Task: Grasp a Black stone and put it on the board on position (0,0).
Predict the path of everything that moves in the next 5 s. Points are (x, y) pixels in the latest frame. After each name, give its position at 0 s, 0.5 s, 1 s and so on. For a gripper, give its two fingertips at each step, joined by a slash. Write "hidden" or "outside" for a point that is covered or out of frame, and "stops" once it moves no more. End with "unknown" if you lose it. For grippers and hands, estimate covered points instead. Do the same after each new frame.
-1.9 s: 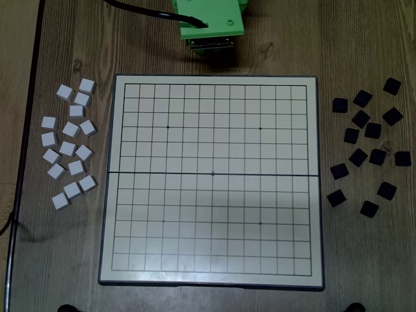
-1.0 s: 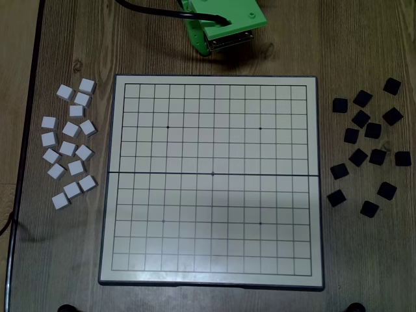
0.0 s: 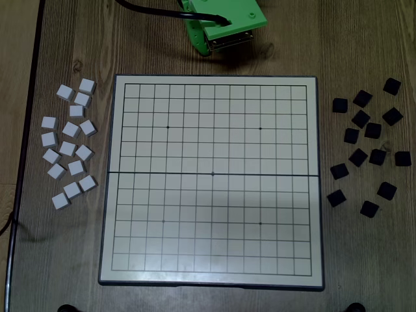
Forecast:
gripper: (225, 43)/(225, 43) (226, 43)/(226, 43) (233, 29)/(233, 29) (271, 39)/(271, 39) (314, 33)/(314, 33) (335, 67)/(335, 67) (351, 83)/(351, 83) (355, 76)/(355, 76) (344, 83)/(337, 82) (339, 89)/(333, 89) (345, 89)/(338, 88)

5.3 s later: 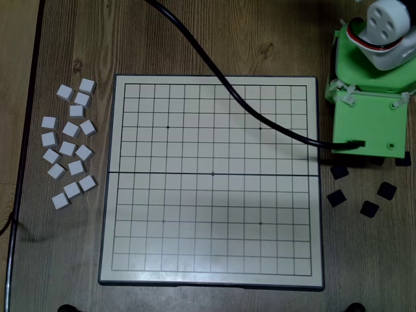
gripper: (345, 89)/(337, 88) (341, 92)/(333, 91) (338, 95)/(329, 94) (334, 94)/(332, 94) (335, 92)/(334, 92) (350, 81)/(349, 81) (336, 88)/(334, 88) (318, 78)/(316, 78) (270, 79)/(268, 79) (244, 95)/(243, 95) (236, 111)/(234, 111)

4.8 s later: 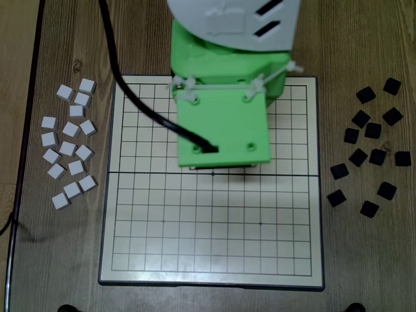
gripper: (236, 116)/(235, 116) (227, 113)/(226, 113) (224, 140)/(222, 140) (224, 151)/(222, 151) (224, 156)/(222, 156) (224, 156)/(222, 156) (224, 158)/(222, 158) (224, 157)/(222, 157) (224, 158)/(222, 158) (224, 159)/(217, 159) (225, 153)/(215, 153)

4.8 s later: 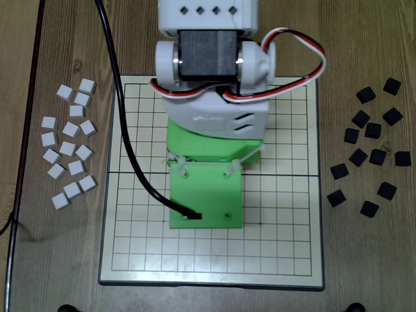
gripper: (224, 157)/(216, 156) (225, 146)/(215, 146) (224, 138)/(223, 138) (225, 121)/(224, 121) (226, 78)/(225, 78) (226, 39)/(225, 39) (231, 35)/(230, 35) (230, 46)/(230, 46) (230, 43)/(230, 43) (228, 46)/(228, 46) (225, 46)/(225, 46)

